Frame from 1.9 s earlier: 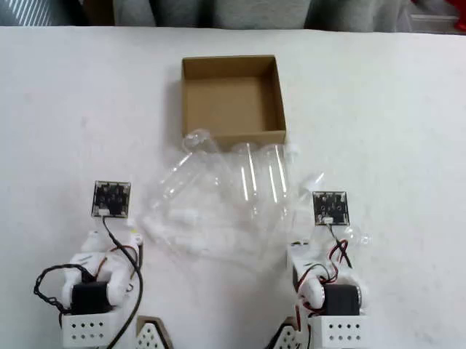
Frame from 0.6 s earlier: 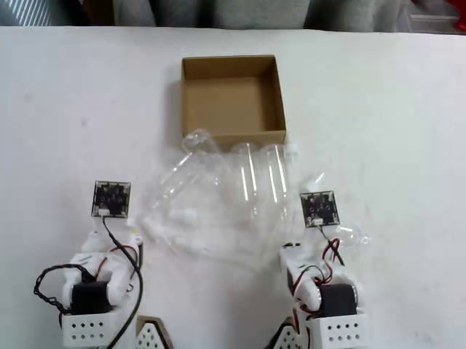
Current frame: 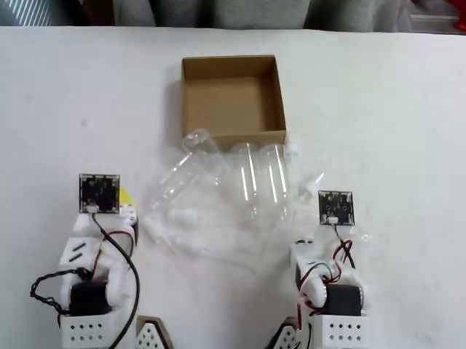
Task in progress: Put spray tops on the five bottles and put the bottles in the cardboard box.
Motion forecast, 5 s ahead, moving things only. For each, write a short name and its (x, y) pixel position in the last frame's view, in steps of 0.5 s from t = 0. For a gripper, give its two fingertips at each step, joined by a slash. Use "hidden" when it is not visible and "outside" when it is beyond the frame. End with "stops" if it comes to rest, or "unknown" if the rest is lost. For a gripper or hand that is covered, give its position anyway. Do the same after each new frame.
clear plastic bottle: (178, 180) (178, 180) (178, 180) (178, 180) (178, 180) (164, 177) (149, 173) (134, 169) (121, 174) (140, 163) (142, 162)
clear plastic bottle: (206, 156) (206, 156) (206, 156) (206, 156) (206, 156) (199, 156) (192, 157) (185, 157) stops
left gripper: (111, 185)/(119, 185) (124, 177)/(132, 179) (136, 170)/(144, 173) (148, 166)/(159, 171) (162, 174)/(182, 183) (147, 177)/(168, 184) (133, 179)/(154, 185) (119, 181)/(141, 185) (109, 182)/(133, 176) (111, 189)/(155, 178) (103, 164)/(118, 164)

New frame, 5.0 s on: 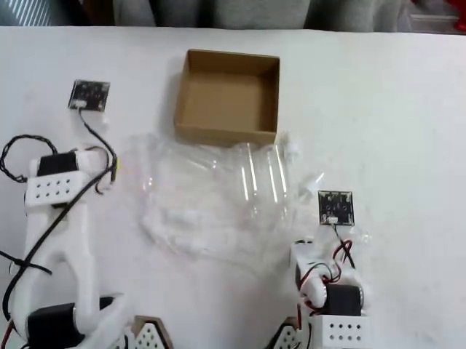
clear plastic bottle: (142, 162) (142, 162) (142, 162) (139, 166) (130, 180) (124, 191) (124, 184) (125, 182) stops
left gripper: (103, 164)/(118, 164) (135, 149)/(146, 153) (153, 148)/(160, 154) (142, 164)/(149, 169) (113, 170)/(122, 177) (95, 175)/(106, 183) (96, 164)/(109, 175) (113, 155)/(131, 180) (131, 151)/(148, 188) (134, 150)/(151, 184) (134, 155)/(152, 186)

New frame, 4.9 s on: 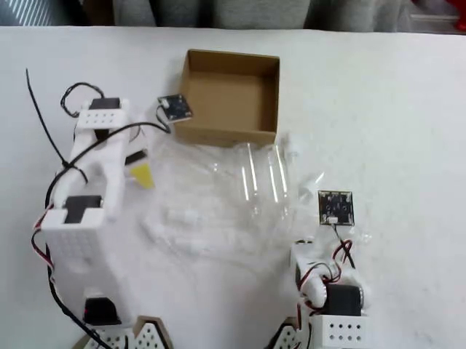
left gripper: (136, 155)/(153, 189) (127, 157)/(149, 175) (127, 167)/(154, 175) (127, 169)/(155, 174) (126, 166)/(159, 174) (125, 164)/(158, 180) (125, 164)/(157, 184) (126, 164)/(158, 184) (127, 165)/(159, 184) (129, 166)/(161, 183) (129, 166)/(164, 184)

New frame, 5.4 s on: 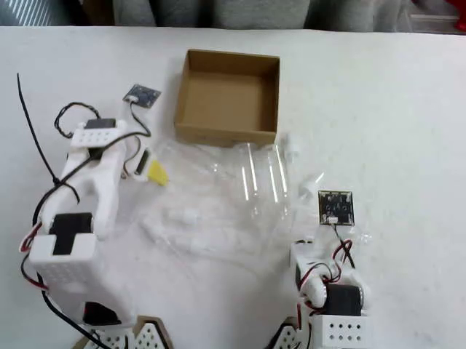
clear plastic bottle: (131, 189) (131, 189) (133, 189) (124, 191) (116, 192) (110, 191) stops
left gripper: (130, 166)/(166, 185) (131, 167)/(160, 181) (133, 171)/(155, 186) (125, 177)/(146, 189) (115, 175)/(138, 183) (107, 171)/(131, 175) (104, 171)/(128, 174) stops
right gripper: (320, 225)/(328, 225) (320, 225)/(328, 225) (323, 223)/(331, 223) (324, 211)/(335, 210) (283, 201)/(298, 193) (208, 213)/(220, 193) (186, 219)/(198, 197) (174, 219)/(186, 197) (177, 218)/(187, 198) (181, 223)/(189, 206) (184, 223)/(189, 210)

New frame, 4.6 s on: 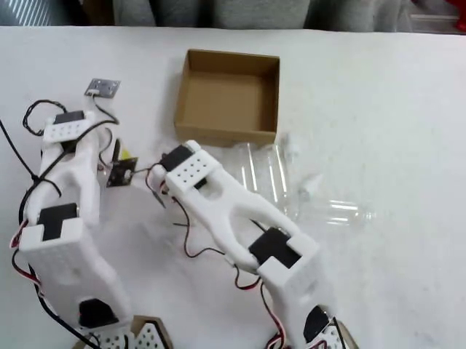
clear plastic bottle: (107, 191) (107, 191) (107, 191) (107, 191) (101, 178) (92, 156) (99, 153) (130, 159) (156, 171) (164, 176) (166, 177)
white spray top: (185, 217) (185, 217) hidden hidden hidden hidden (258, 121) (262, 91) (251, 54) (221, 57) (202, 62)
left gripper: (103, 170)/(127, 173) (103, 170)/(127, 173) (103, 170)/(127, 173) (103, 170)/(127, 173) (96, 153)/(122, 156) (85, 123)/(114, 126) (92, 116)/(125, 120) (127, 127)/(165, 136) (151, 138)/(187, 148) (158, 147)/(193, 156) (159, 150)/(194, 158)
right gripper: (181, 223)/(189, 207) (184, 223)/(189, 211) (188, 205)/(195, 193) (209, 173)/(218, 163) (243, 139)/(256, 133) (254, 135)/(268, 131) (255, 128)/(270, 123) (252, 97)/(273, 91) (231, 51)/(264, 48) (199, 52)/(234, 51) (182, 57)/(216, 56)

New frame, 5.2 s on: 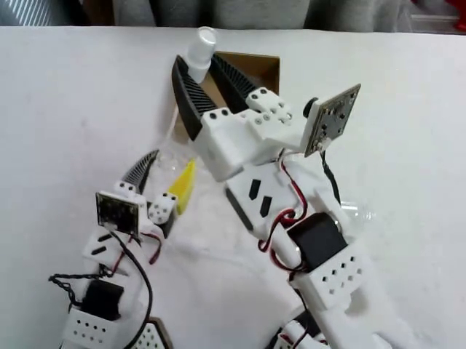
white spray top: (198, 61) (188, 58) (188, 68) (188, 80) (179, 100) (166, 125) (168, 136) (169, 145) (168, 145) (168, 145) (163, 150)
right gripper: (178, 56)/(213, 55) (170, 53)/(202, 52) (170, 64)/(200, 62) (171, 77)/(200, 74) (163, 99)/(190, 95) (151, 124)/(178, 117) (152, 134)/(184, 123) (152, 143)/(190, 128) (188, 128)/(224, 115) (213, 109)/(224, 108) (186, 126)/(192, 126)

